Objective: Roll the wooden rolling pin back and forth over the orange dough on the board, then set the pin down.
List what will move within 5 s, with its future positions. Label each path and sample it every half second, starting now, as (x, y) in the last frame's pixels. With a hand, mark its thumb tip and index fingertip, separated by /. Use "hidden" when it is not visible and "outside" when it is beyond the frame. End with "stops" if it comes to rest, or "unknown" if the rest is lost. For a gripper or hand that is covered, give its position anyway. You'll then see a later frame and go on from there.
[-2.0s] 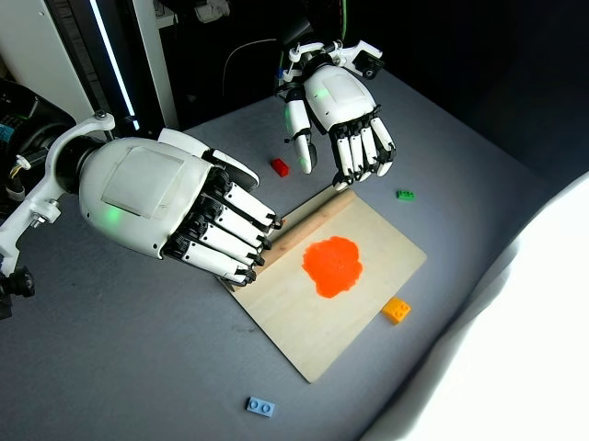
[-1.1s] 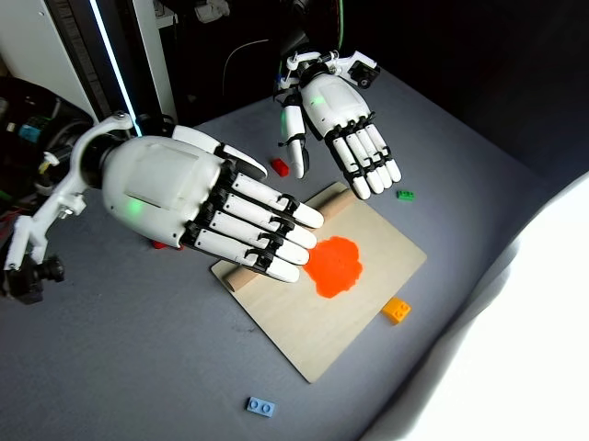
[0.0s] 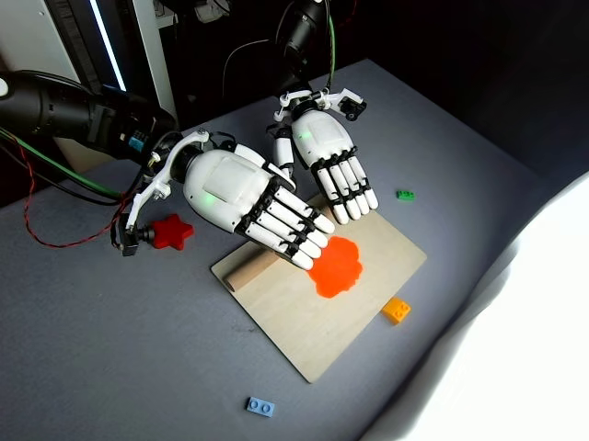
wooden rolling pin: (291, 239) (291, 239) (291, 239) (291, 239) (293, 241) (295, 243) (299, 246) (302, 249) (305, 255) (311, 261) (314, 265)
left robot hand: (294, 188)/(333, 230) (289, 209)/(326, 251) (285, 216)/(321, 255) (290, 224)/(324, 262) (292, 227)/(326, 266) (294, 230)/(329, 270) (296, 233)/(331, 274) (300, 237)/(335, 277) (306, 243)/(341, 285) (310, 249)/(346, 293) (315, 253)/(351, 296)
right robot hand: (287, 188)/(343, 223) (288, 209)/(345, 232) (286, 215)/(341, 237) (288, 217)/(343, 240) (292, 221)/(347, 244) (295, 224)/(351, 247) (299, 229)/(356, 252) (303, 233)/(361, 257) (307, 239)/(365, 262) (312, 244)/(370, 267) (316, 246)/(374, 270)

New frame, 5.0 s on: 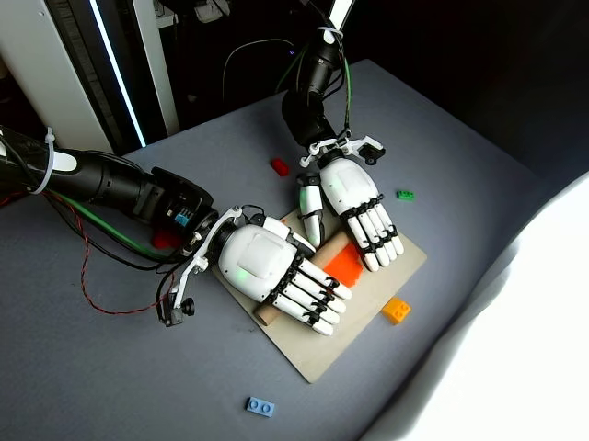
wooden rolling pin: (314, 265) (320, 270) (326, 275) (332, 280) (337, 287) (341, 293) (343, 295) (344, 295) stops
left robot hand: (315, 253)/(351, 296) (322, 256)/(358, 302) (329, 260)/(365, 308) (336, 265)/(371, 314) (341, 271)/(375, 321) (345, 276)/(379, 327) (347, 278)/(380, 330) (349, 279)/(380, 331) stops
right robot hand: (316, 246)/(374, 270) (321, 251)/(380, 275) (327, 255)/(386, 279) (331, 258)/(390, 283) (336, 262)/(396, 287) (341, 265)/(400, 291) (345, 269)/(405, 295) (348, 272)/(407, 298) stops

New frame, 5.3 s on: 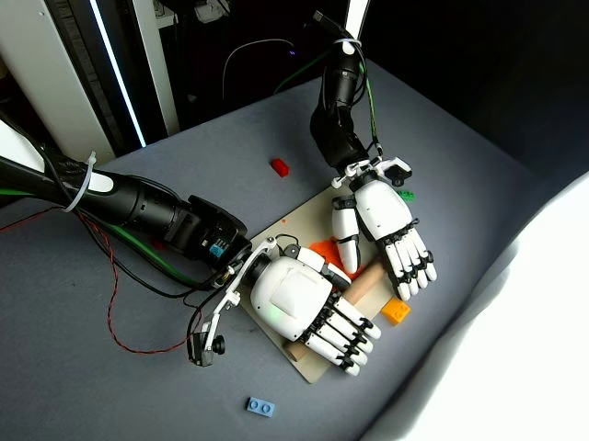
wooden rolling pin: (346, 300) (345, 300) (345, 301) (343, 301) (339, 297) (334, 292) (329, 285) (323, 277) (315, 270) (308, 263) (304, 260)
left robot hand: (351, 284)/(379, 335) (348, 286)/(378, 337) (345, 287)/(376, 339) (341, 287)/(373, 338) (332, 280)/(364, 330) (325, 273)/(356, 322) (318, 266)/(349, 314) (311, 258)/(342, 305) (307, 256)/(337, 302) (304, 253)/(332, 298) (297, 252)/(325, 297)
right robot hand: (352, 273)/(406, 300) (348, 269)/(402, 296) (344, 265)/(399, 293) (341, 261)/(395, 289) (339, 256)/(392, 284) (336, 250)/(388, 278) (331, 243)/(382, 272) (326, 236)/(376, 266) (321, 231)/(371, 262) (317, 226)/(365, 257) (311, 220)/(359, 252)

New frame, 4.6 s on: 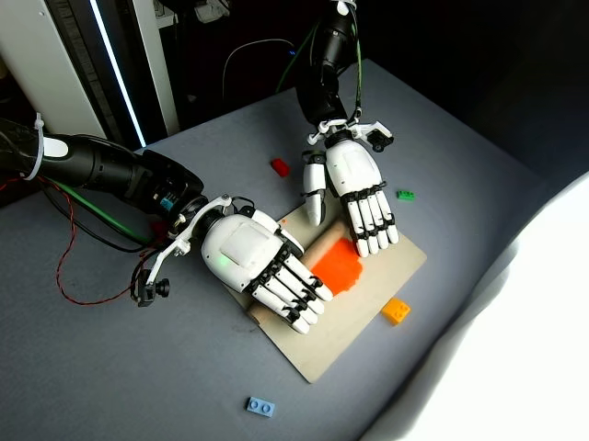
wooden rolling pin: (306, 262) (304, 260) (300, 255) stops
left robot hand: (303, 253)/(331, 298) (296, 251)/(323, 296) (292, 249)/(318, 294) (289, 247)/(315, 292) (287, 245)/(314, 290) (286, 245)/(313, 290) (285, 243)/(312, 289) (284, 242)/(312, 287) (288, 239)/(317, 286) (312, 229)/(349, 290) (335, 219)/(380, 294)
right robot hand: (316, 225)/(364, 256) (310, 219)/(358, 251) (307, 215)/(354, 247) (306, 211)/(353, 243) (305, 207)/(351, 238) (302, 204)/(348, 235) (308, 202)/(355, 234) (316, 201)/(366, 234) (322, 198)/(374, 233) (315, 184)/(369, 228) (308, 171)/(364, 224)

